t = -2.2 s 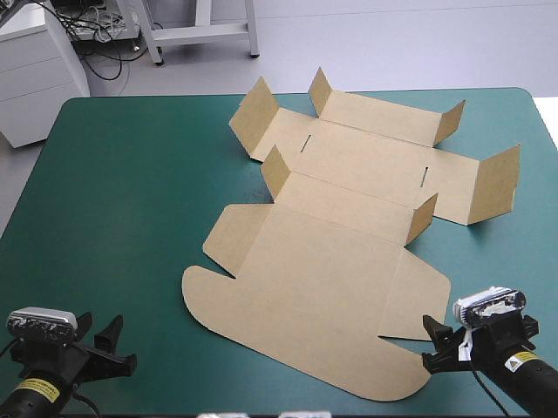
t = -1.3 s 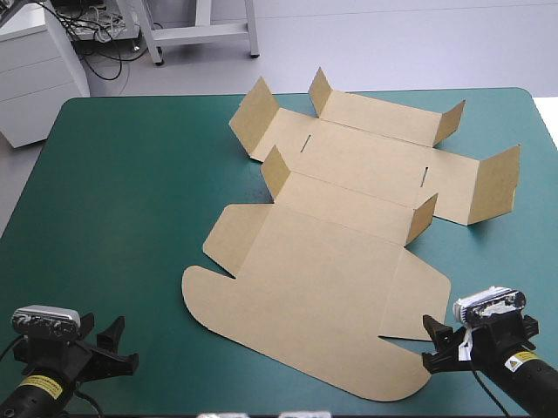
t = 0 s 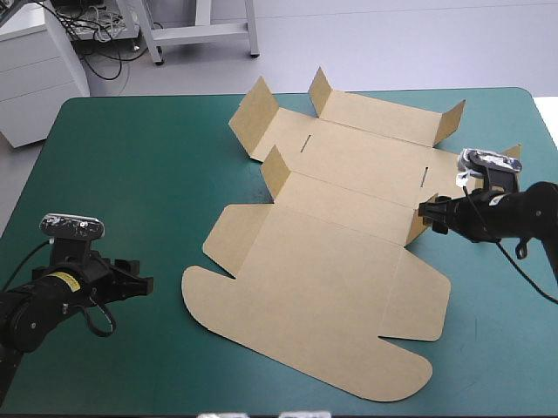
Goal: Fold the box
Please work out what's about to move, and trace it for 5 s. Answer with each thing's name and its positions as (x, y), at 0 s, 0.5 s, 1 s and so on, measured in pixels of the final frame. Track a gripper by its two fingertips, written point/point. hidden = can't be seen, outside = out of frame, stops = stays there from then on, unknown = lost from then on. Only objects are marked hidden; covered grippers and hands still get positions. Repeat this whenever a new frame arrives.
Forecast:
brown cardboard box: (344, 234) (344, 234) (343, 237) (340, 246) (334, 242) (332, 241) (336, 244) (330, 255) (318, 264) (314, 267) (314, 269)
left gripper: (108, 262)/(135, 264) (109, 263)/(136, 265) (109, 265)/(136, 268) (109, 269)/(135, 272) (107, 275)/(133, 280) (103, 277)/(129, 283) (96, 273)/(122, 280) (87, 272)/(113, 279) (84, 273)/(110, 280) (89, 268)/(114, 274) (97, 259)/(122, 265)
right gripper: (433, 225)/(459, 221) (412, 214)/(435, 219) (408, 220)/(427, 227) (413, 218)/(419, 219) (394, 199)/(400, 198) (377, 183)/(381, 181) (362, 174)/(365, 170) (340, 177)/(341, 172) (322, 181)/(322, 176) (330, 180)/(334, 173) (353, 179)/(363, 168)

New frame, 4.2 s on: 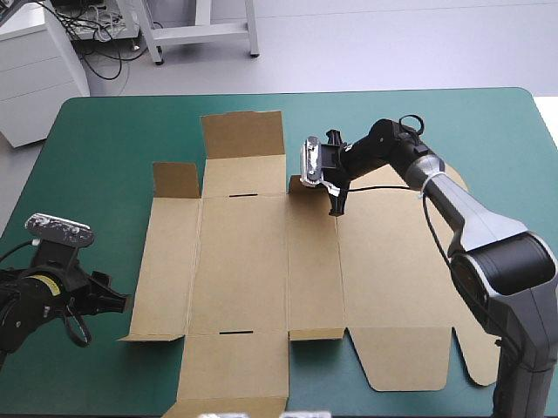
left gripper: (84, 273)/(110, 280) (92, 264)/(117, 271) (101, 255)/(125, 262) (107, 248)/(124, 261) (116, 254)/(118, 275) (137, 278)/(128, 293) (154, 292)/(141, 303) (166, 290)/(156, 298) (177, 287)/(171, 292) (182, 273)/(177, 277) (182, 251)/(177, 255)
right gripper: (316, 181)/(316, 176) (340, 180)/(346, 171) (363, 178)/(375, 166) (386, 181)/(404, 168) (401, 186)/(423, 177) stops

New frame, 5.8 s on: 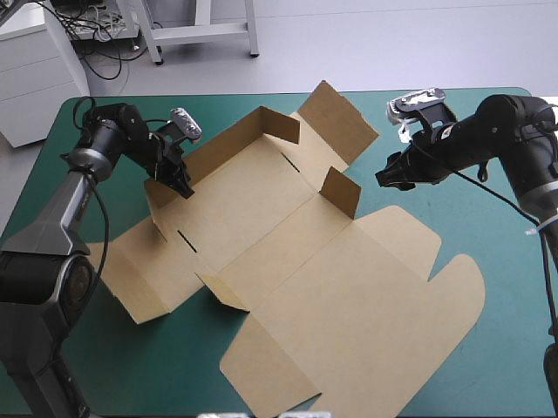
brown cardboard box: (296, 258) (318, 276) (320, 281) (323, 284) (325, 288) (326, 288) (327, 288) (326, 287) (324, 288) stops
left gripper: (191, 193)/(186, 189) (258, 189)/(257, 181) (265, 189)/(265, 180) (271, 189)/(272, 179) (277, 189)/(279, 179) (278, 188)/(280, 178) stops
right gripper: (401, 186)/(423, 177) (432, 184)/(423, 156) (446, 195)/(438, 165) (459, 207)/(453, 176) (472, 218)/(468, 186) (461, 188)/(467, 167) (448, 157)/(465, 147) (440, 141)/(462, 139) (438, 155)/(458, 154) (436, 169)/(454, 169) (428, 187)/(445, 187)

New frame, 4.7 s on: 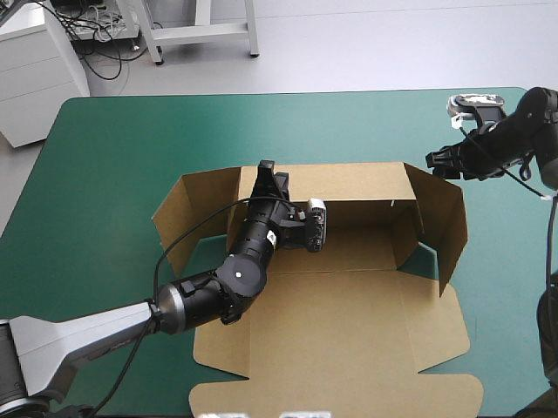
brown cardboard box: (322, 288) (321, 289) (320, 289) (319, 289) (318, 287) (312, 283) (313, 283) (321, 287) (330, 292) stops
left gripper: (280, 186)/(282, 175) (280, 186)/(282, 175) (279, 186)/(282, 174) (279, 185)/(282, 174) (276, 184)/(279, 173) (270, 180)/(272, 169) (271, 183)/(274, 170) (284, 205)/(291, 184) (298, 228)/(308, 198) (308, 210)/(294, 173) (187, 130)/(215, 126)
right gripper: (435, 175)/(452, 176) (423, 196)/(440, 195) (412, 217)/(428, 214) (400, 238)/(415, 233) (384, 225)/(403, 220) (370, 212)/(388, 208) (379, 201)/(390, 200) (380, 198)/(390, 196) (380, 195)/(390, 193) (381, 194)/(390, 192) (385, 193)/(394, 192)

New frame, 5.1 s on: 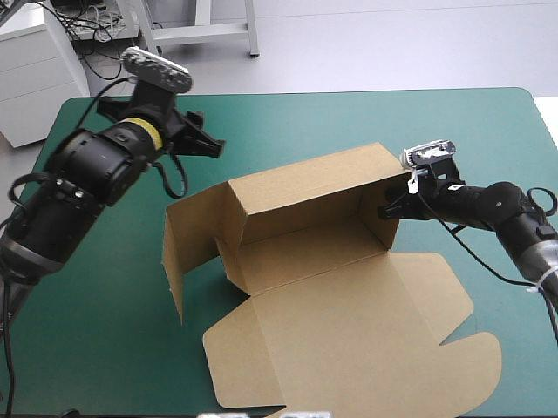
brown cardboard box: (330, 291) (337, 292) (338, 292) (343, 285) (351, 272) (347, 258) (347, 258) (347, 258) (346, 257) (341, 256) (338, 252)
left gripper: (163, 115)/(200, 118) (63, 144)/(93, 147) (39, 189)/(64, 190) (44, 192)/(69, 192) (48, 194)/(73, 195) (50, 194)/(75, 195) (53, 193)/(78, 194) stops
right gripper: (386, 193)/(395, 192) (394, 194)/(403, 192) (399, 192)/(407, 191) (409, 183)/(416, 182) (407, 173)/(417, 172) (395, 161)/(411, 160) (399, 150)/(412, 149) (389, 163)/(400, 162) (383, 174)/(393, 173) (391, 175)/(405, 173) (394, 171)/(409, 169)

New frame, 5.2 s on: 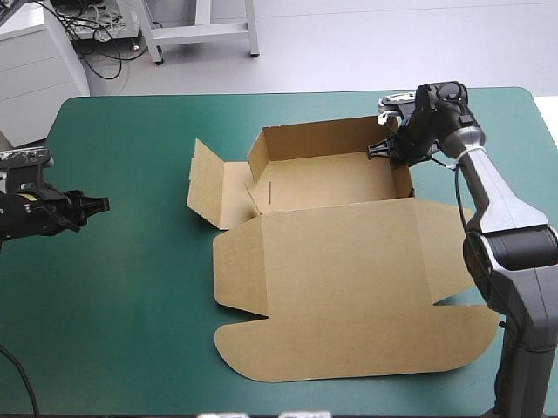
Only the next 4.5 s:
brown cardboard box: (337, 250) (342, 251) (345, 252) (345, 253) (345, 253) (346, 253) (348, 253) (351, 253) (351, 245) (351, 234)
right gripper: (393, 167)/(409, 165) (389, 168)/(401, 167) (390, 161)/(400, 159) (400, 138)/(410, 137) (396, 145)/(406, 143) (388, 160)/(397, 158) (399, 171)/(409, 168) (411, 181)/(420, 178) (417, 173)/(426, 170) (422, 159)/(431, 157)

